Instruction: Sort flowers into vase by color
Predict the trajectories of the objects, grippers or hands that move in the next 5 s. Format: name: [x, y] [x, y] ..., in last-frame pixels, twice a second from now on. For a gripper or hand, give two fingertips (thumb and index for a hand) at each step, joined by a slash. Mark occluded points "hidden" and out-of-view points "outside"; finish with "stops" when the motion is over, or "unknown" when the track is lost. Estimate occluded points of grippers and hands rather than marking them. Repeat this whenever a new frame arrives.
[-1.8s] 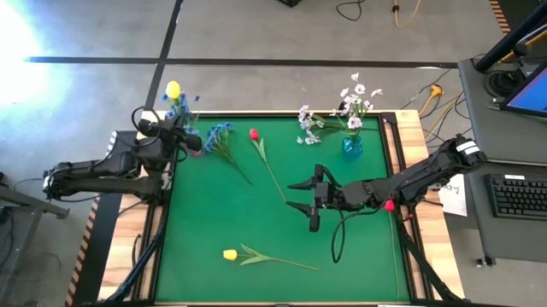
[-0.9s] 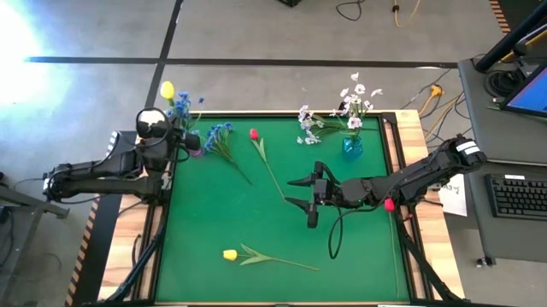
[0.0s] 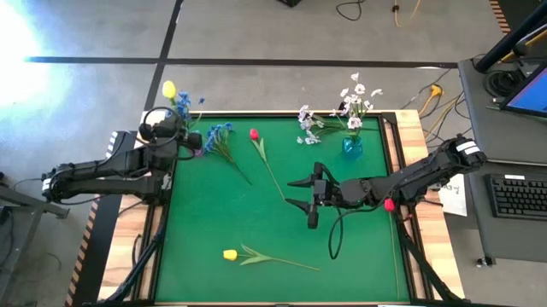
yellow tulip: [177, 111] [180, 113] [185, 122] [187, 124] [189, 125] stops
robot's left gripper: [180, 116]/[180, 116] [181, 119]/[181, 119] [181, 120]/[186, 121] [177, 119]/[191, 121] [178, 121]/[195, 128] [184, 133]/[197, 142] [203, 148]/[211, 162] [207, 173]/[211, 190] [214, 192]/[217, 210] [219, 200]/[222, 217] [219, 204]/[222, 220]
robot's right gripper: [285, 199]/[287, 185] [285, 199]/[287, 185] [285, 199]/[287, 185] [285, 199]/[287, 185] [285, 199]/[287, 185] [291, 194]/[296, 184] [308, 211]/[312, 202] [320, 222]/[326, 214] [307, 221]/[311, 211] [288, 211]/[292, 201] [264, 186]/[269, 177]

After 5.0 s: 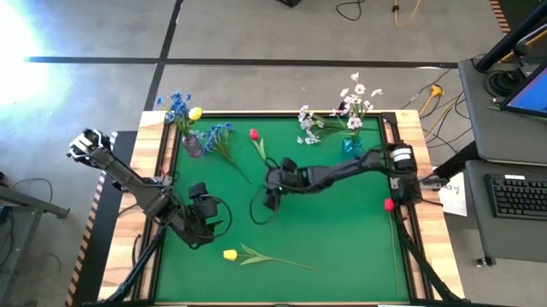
yellow tulip: [191, 127] [191, 127] [191, 127] [191, 127] [191, 127] [191, 127] [191, 126] [190, 122] [190, 116] [190, 111] [207, 124]
robot's left gripper: [219, 204]/[222, 220] [217, 201]/[220, 217] [215, 175]/[223, 190] [181, 123]/[197, 135] [178, 121]/[194, 132] [181, 115]/[196, 125] [189, 109]/[202, 119] [189, 105]/[201, 113] [191, 103]/[196, 107] [184, 93]/[190, 96] [180, 76]/[185, 81]
robot's right gripper: [264, 186]/[269, 177] [260, 171]/[266, 163] [258, 174]/[263, 165] [256, 178]/[261, 168] stops

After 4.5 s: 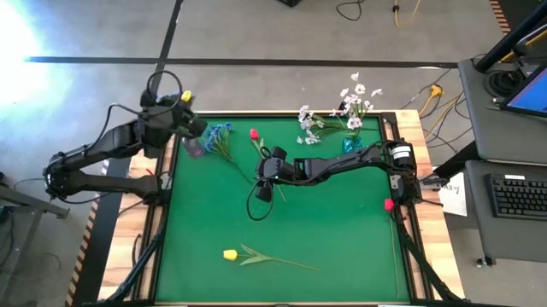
yellow tulip: [190, 111] [207, 124] [224, 138] [241, 152] [253, 158] [265, 160] [276, 155] [325, 134] [366, 117] [378, 116] [381, 111]
robot's left gripper: [184, 93]/[190, 96] [180, 76]/[185, 81] [219, 113]/[220, 119] [242, 140]/[243, 146] [255, 147]/[256, 152] [268, 150]/[270, 155] [262, 140]/[265, 149] [255, 138]/[259, 153] stops
robot's right gripper: [254, 178]/[257, 167] [254, 178]/[258, 167] [268, 179]/[271, 168] [285, 193]/[287, 181] [272, 188]/[275, 173] [259, 175]/[263, 162] [267, 158]/[267, 158] [318, 131]/[319, 131] [356, 113]/[357, 113] [373, 109]/[374, 109] [376, 103]/[377, 103]

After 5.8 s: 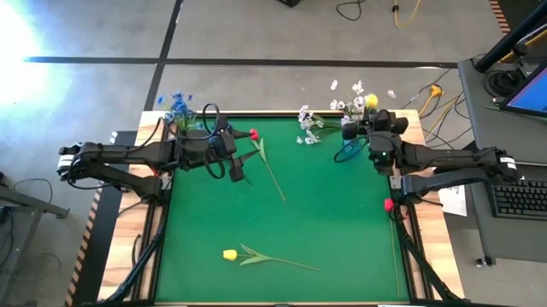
yellow tulip: [365, 118] [364, 121] [360, 126] [356, 131] [350, 137] [348, 140] [350, 138] [355, 136] [359, 134] [364, 136] [367, 137]
robot's left gripper: [254, 135]/[259, 149] [253, 139]/[257, 153] [242, 151]/[246, 164] [240, 161]/[245, 172] [236, 156]/[245, 164] [234, 160]/[240, 171] [232, 179]/[235, 192] stops
robot's right gripper: [365, 107]/[369, 106] [365, 106]/[378, 105] [356, 114]/[373, 111] [351, 123]/[366, 119] [347, 133]/[361, 127] [347, 136]/[359, 131] [352, 130]/[364, 124] [360, 129]/[373, 123] [359, 129]/[377, 121] [357, 142]/[373, 133] [364, 157]/[379, 153]

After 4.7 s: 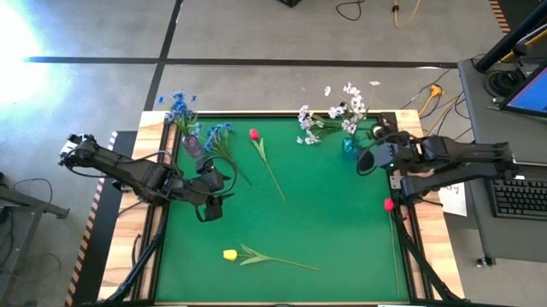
robot's left gripper: [230, 179]/[233, 193] [231, 179]/[233, 193] [230, 179]/[232, 193] [230, 179]/[232, 193] [228, 177]/[230, 191] [222, 149]/[228, 163] [207, 137]/[214, 152] [196, 129]/[203, 143] [191, 123]/[199, 136] [199, 137]/[205, 151] [214, 162]/[216, 177]
robot's right gripper: [357, 148]/[373, 141] [364, 156]/[379, 152] [366, 172]/[379, 169] [353, 202]/[365, 197] [327, 222]/[336, 213] [293, 207]/[302, 194] [259, 181]/[269, 167] [255, 163]/[265, 153] [261, 161]/[263, 160] stops

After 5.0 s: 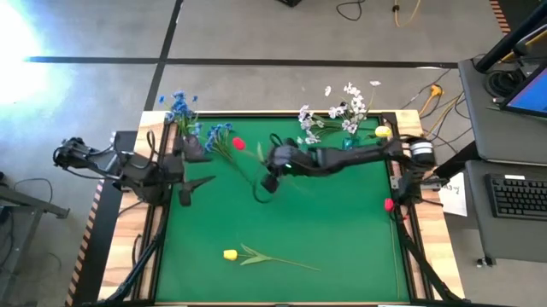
red tulip: [266, 161] [256, 167] [247, 174] [235, 168] [222, 160] [206, 149] [174, 119] [165, 111] [167, 110] [170, 109] [172, 109]
hand on the right: outside outside outside outside outside [191, 10]/[196, 16] [144, 49]/[150, 58] [87, 125]/[93, 133] outside outside outside
robot's left gripper: [214, 162]/[216, 177] [229, 173]/[230, 188] [238, 170]/[240, 185] [242, 171]/[244, 183] [242, 172]/[242, 173] [215, 137]/[215, 137] [173, 108]/[173, 108] [164, 103]/[164, 103] [166, 102]/[166, 102] stops
robot's right gripper: [262, 163]/[263, 163] [259, 165]/[259, 165] [246, 177]/[246, 177] [242, 179]/[242, 179] [242, 181]/[242, 176] [245, 178]/[246, 165] stops

